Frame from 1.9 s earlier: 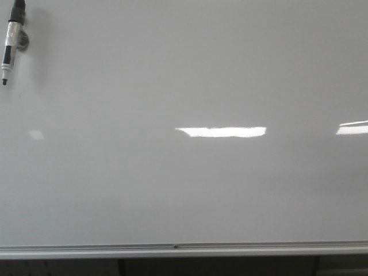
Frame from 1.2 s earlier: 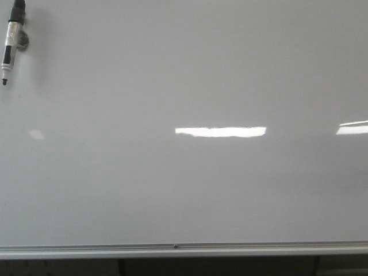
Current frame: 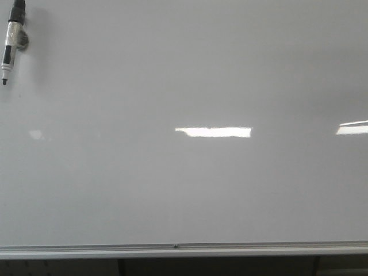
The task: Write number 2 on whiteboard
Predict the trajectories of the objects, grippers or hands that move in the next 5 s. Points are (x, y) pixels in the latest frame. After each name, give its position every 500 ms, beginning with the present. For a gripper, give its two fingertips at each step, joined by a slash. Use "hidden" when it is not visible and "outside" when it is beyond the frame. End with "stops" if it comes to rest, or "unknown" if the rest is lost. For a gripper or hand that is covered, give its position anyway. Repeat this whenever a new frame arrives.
black and white marker with taped magnet: (13, 39) (13, 39) (13, 39) (13, 39) (13, 39) (14, 39) (7, 35) (12, 13) (43, 2) (108, 8) (173, 14)
left gripper: outside outside outside outside (29, 62)/(22, 32) (26, 66)/(29, 39) (15, 67)/(30, 41) (11, 49)/(18, 32) (33, 45)/(37, 33) (87, 61)/(95, 45) (142, 78)/(154, 58)

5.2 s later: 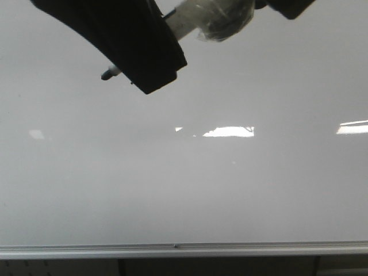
black and white marker with taped magnet: (197, 16) (195, 15) (273, 44) (305, 27) (321, 14) (313, 8) (299, 32) (296, 50) (309, 64) (296, 72) (299, 70)
left gripper: (162, 84)/(175, 62) (162, 85)/(176, 63) (92, 2)/(101, 0) outside outside outside outside outside outside outside outside
right gripper: (279, 7)/(262, 0) (273, 5)/(257, 0) (314, 32)/(305, 14) (336, 23)/(338, 23) (342, 15)/(350, 26) (325, 10)/(332, 21) (304, 27)/(313, 42) (301, 45)/(311, 61) (314, 62)/(324, 80) (303, 74)/(314, 88) (322, 79)/(324, 70)

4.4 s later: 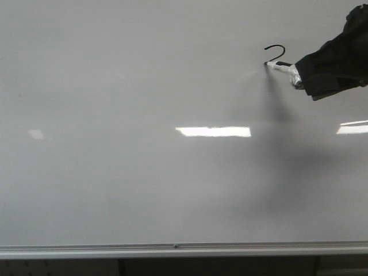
black and white marker with taped magnet: (295, 72) (298, 70) (301, 68) (286, 74) (267, 81) (239, 78) (184, 56) hidden hidden hidden (4, 44)
left gripper: outside outside (9, 0)/(16, 0) (73, 43)/(84, 35) (154, 96)/(168, 79) (187, 116)/(204, 96) (144, 82)/(156, 67) outside outside outside (7, 67)/(20, 58)
right gripper: (300, 74)/(312, 91) (319, 78)/(323, 73) (338, 83)/(334, 55) (333, 91)/(324, 56) (322, 99)/(309, 61) (315, 105)/(300, 64) outside outside outside outside outside

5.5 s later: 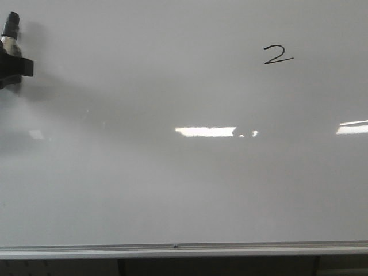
left gripper: (17, 77)/(30, 68) (5, 47)/(13, 30) outside outside outside outside outside outside outside outside outside

